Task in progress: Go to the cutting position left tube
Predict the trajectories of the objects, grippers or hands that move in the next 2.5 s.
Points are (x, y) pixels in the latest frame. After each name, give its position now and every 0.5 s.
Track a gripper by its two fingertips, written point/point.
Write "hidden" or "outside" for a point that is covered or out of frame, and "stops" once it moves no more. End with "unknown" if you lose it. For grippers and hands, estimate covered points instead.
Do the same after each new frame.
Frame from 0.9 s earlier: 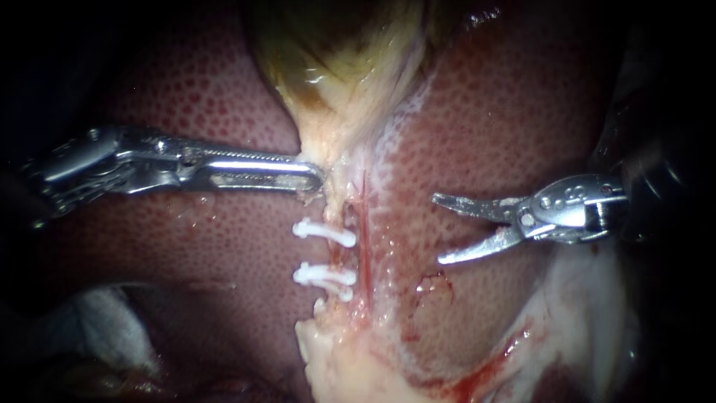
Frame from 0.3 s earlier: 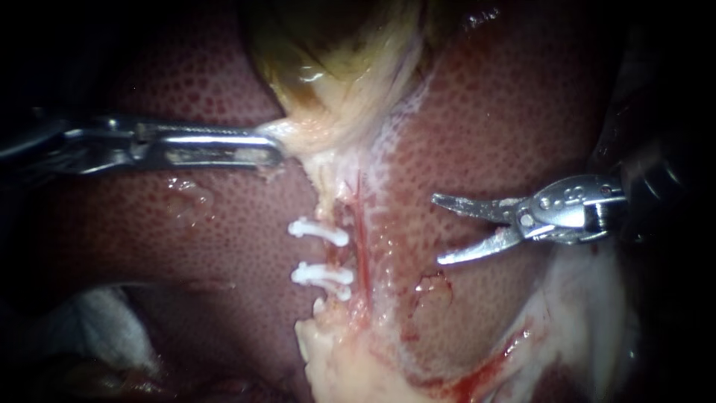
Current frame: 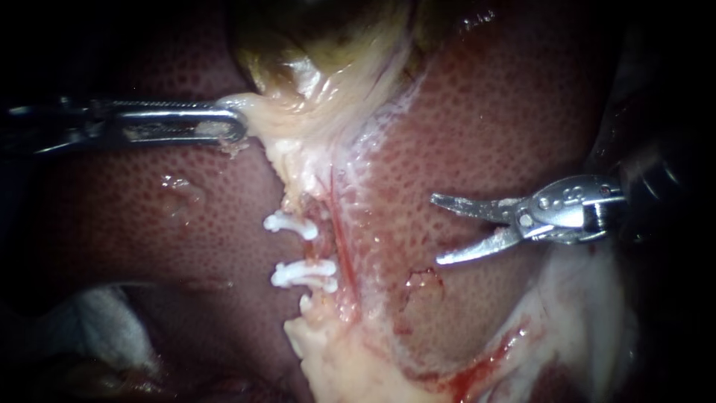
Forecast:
left gripper: (245, 130)/(242, 113) (246, 135)/(242, 118) (249, 144)/(245, 128) stops
right gripper: (432, 197)/(437, 261) (387, 221)/(388, 280) (318, 236)/(317, 291) (306, 244)/(292, 289) (287, 240)/(272, 284) (265, 234)/(257, 281)

